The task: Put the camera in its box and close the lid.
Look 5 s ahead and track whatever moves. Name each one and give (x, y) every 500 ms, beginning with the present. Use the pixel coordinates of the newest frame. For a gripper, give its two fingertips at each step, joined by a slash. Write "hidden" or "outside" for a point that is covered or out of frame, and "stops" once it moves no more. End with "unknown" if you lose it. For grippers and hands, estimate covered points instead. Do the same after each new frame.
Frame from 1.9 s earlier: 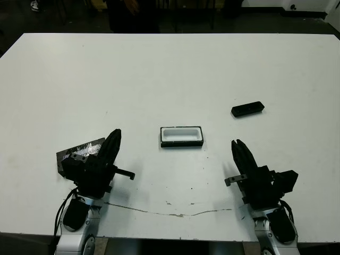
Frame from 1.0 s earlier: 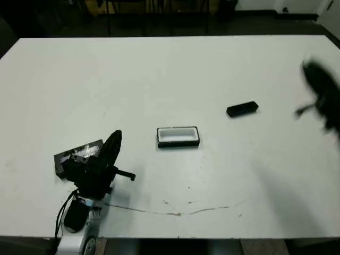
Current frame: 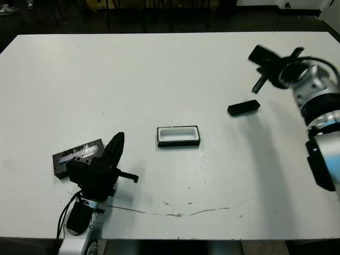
small black camera: (243, 108) (243, 108) (243, 108) (243, 108) (243, 109) (242, 112) (242, 114) (238, 115) stops
right gripper: (258, 70)/(260, 67) (254, 84)/(257, 81) (251, 97)/(254, 94) (251, 98)/(254, 95) (252, 100)/(255, 97) (255, 106)/(257, 102) (255, 114)/(256, 109) (247, 120)/(248, 116) (255, 113)/(257, 109) (253, 103)/(256, 100) (242, 110)/(253, 105)

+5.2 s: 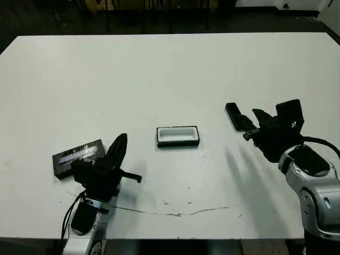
small black camera: (236, 116) (236, 116) (236, 116) (236, 116) (237, 116) (240, 115) (243, 115) (234, 93) (212, 92) (185, 114) (186, 122)
right gripper: (237, 115)/(252, 109) (228, 118)/(259, 109) (226, 122)/(260, 114) (225, 123)/(260, 119) (226, 119)/(254, 115) (234, 118)/(248, 116) (237, 119)/(250, 115) (231, 101)/(241, 93) (212, 101)/(218, 89) (189, 122)/(189, 107) (190, 129)/(189, 114)

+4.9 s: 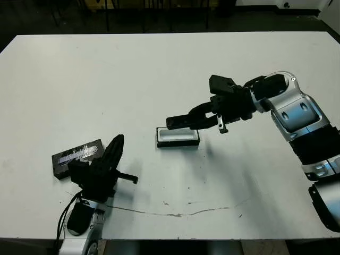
small black camera: (186, 121) (185, 127) (184, 132) (180, 132) (177, 133) stops
left gripper: (120, 134)/(123, 135) (120, 133)/(124, 134) (120, 133)/(124, 134) (121, 133)/(124, 134) (121, 134)/(125, 135) (121, 134)/(125, 135) (121, 133)/(125, 134) (98, 116)/(105, 119) (55, 87)/(68, 98) (67, 86)/(87, 116) (91, 115)/(101, 153)
right gripper: (190, 128)/(189, 113) (189, 134)/(189, 119) (188, 138)/(187, 123) (182, 138)/(182, 124) (177, 139)/(179, 124) (190, 129)/(186, 106) (201, 107)/(211, 74) (218, 99)/(242, 74) (240, 118)/(252, 108) (255, 109)/(260, 105) (255, 110)/(260, 106)

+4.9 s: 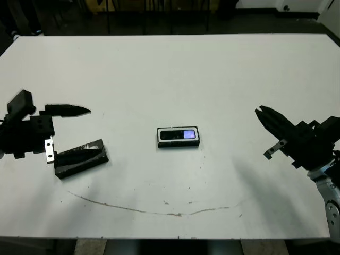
black box lid: (81, 159) (81, 159) (81, 159) (81, 159) (81, 159) (81, 159) (81, 160) (91, 141) (110, 123) (139, 115) (154, 118)
left gripper: (91, 112)/(102, 150) (92, 129)/(97, 165) (90, 134)/(96, 168) (88, 140)/(95, 171) (77, 148)/(86, 177) (73, 149)/(82, 179) (67, 155)/(76, 178) (75, 140)/(84, 160) (92, 122)/(100, 142) (122, 110)/(126, 130) (139, 112)/(140, 131)
right gripper: (255, 109)/(260, 106) (256, 112)/(260, 108) (256, 113)/(260, 109) (256, 114)/(260, 110) (255, 116)/(260, 112) (255, 117)/(260, 113) (255, 117)/(260, 113) (254, 118)/(259, 114) (251, 120)/(255, 116) (247, 122)/(251, 119) (246, 123)/(250, 119)

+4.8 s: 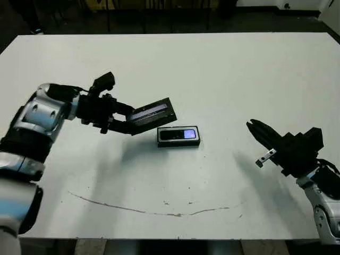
black box lid: (151, 116) (157, 121) (163, 126) (168, 129) (167, 124) (169, 125) (172, 128) (174, 130) (175, 133) (182, 135) (184, 136)
left gripper: (136, 110)/(138, 130) (142, 115)/(144, 133) (149, 120)/(150, 137) (154, 122)/(155, 139) (152, 118)/(154, 135) (154, 120)/(156, 137) (157, 122)/(158, 140) (159, 124)/(160, 142) (161, 126)/(161, 145) (169, 127)/(169, 146) (171, 127)/(173, 147)

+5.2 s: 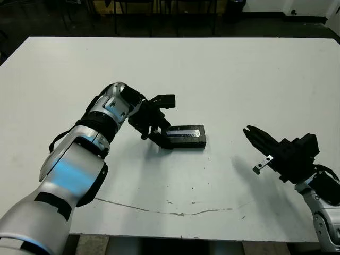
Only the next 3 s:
left gripper: (172, 127)/(173, 148) (173, 125)/(171, 152) (157, 125)/(154, 156) (116, 119)/(123, 147) (146, 97)/(158, 108) (172, 109)/(180, 112) (181, 124)/(185, 126)

